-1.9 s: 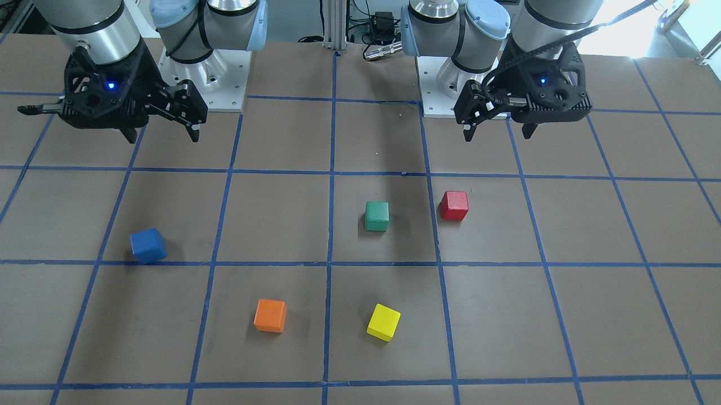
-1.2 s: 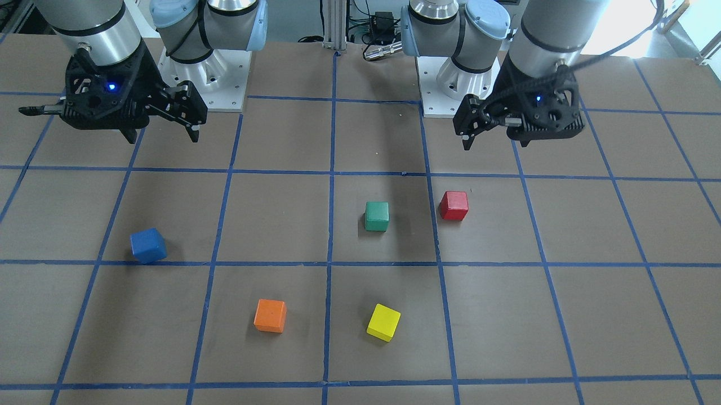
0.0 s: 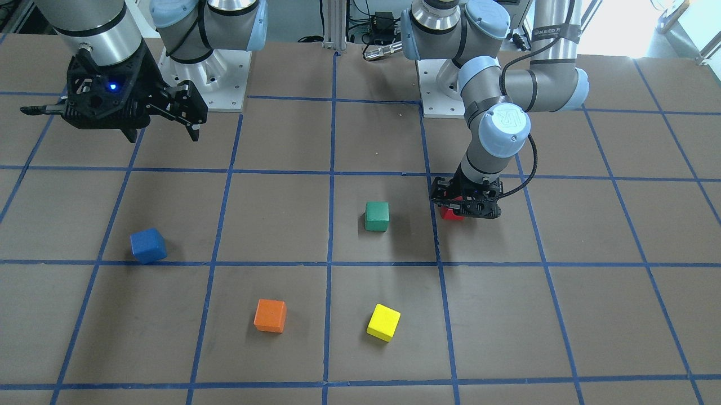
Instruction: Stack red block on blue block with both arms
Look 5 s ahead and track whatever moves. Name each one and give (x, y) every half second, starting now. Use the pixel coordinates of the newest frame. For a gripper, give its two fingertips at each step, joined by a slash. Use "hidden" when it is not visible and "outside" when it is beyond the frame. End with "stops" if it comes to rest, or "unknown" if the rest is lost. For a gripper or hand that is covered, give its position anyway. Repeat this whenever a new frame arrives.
red block: (454, 206) (441, 218) (425, 229) (374, 243) (331, 255) stops
robot's left gripper: (480, 200)/(445, 198) (471, 211)/(450, 211) (442, 226)/(418, 225) (373, 241)/(349, 239) (354, 254)/(332, 252) (381, 261)/(341, 257) (460, 225)/(413, 218) (508, 143)/(457, 137) (520, 143)/(468, 138) stops
robot's right gripper: (213, 146)/(161, 148) (213, 146)/(161, 148) (213, 146)/(161, 148) (213, 146)/(162, 148) (214, 147)/(163, 149) (214, 150)/(163, 152) (223, 168)/(173, 171) (285, 212)/(238, 215) (345, 245)/(302, 246) (357, 257)/(317, 256) (360, 253)/(322, 252)

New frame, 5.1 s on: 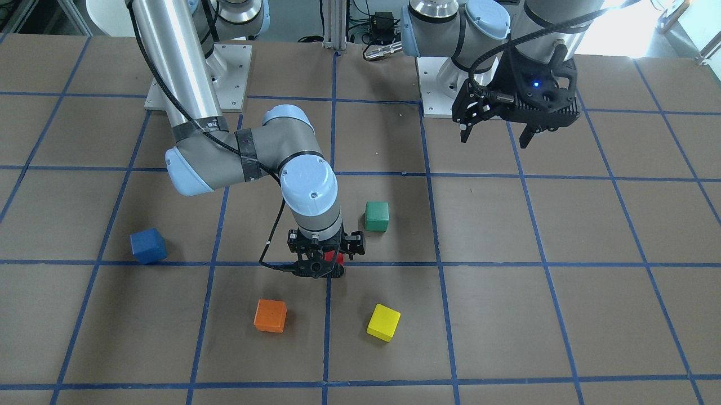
red block: (331, 259) (330, 257) (299, 248) (237, 242) (165, 243) (118, 243) (125, 242) (131, 241) stops
robot's right gripper: (360, 252)/(323, 251) (353, 249)/(331, 248) (323, 237)/(299, 236) (227, 225)/(199, 227) (162, 227)/(135, 234) (159, 236)/(133, 244) (168, 237)/(144, 246) (169, 231)/(145, 239) stops

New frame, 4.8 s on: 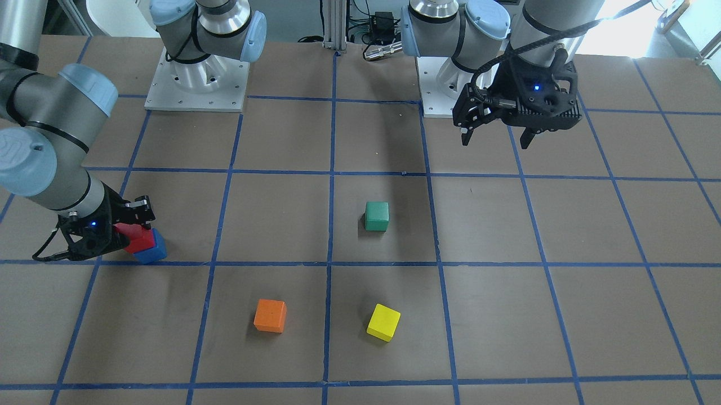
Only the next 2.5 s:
robot's right gripper: (170, 227)/(146, 235) (170, 228)/(145, 236) (172, 225)/(131, 238) (150, 198)/(101, 209) (179, 163)/(125, 168) (226, 152)/(173, 156)

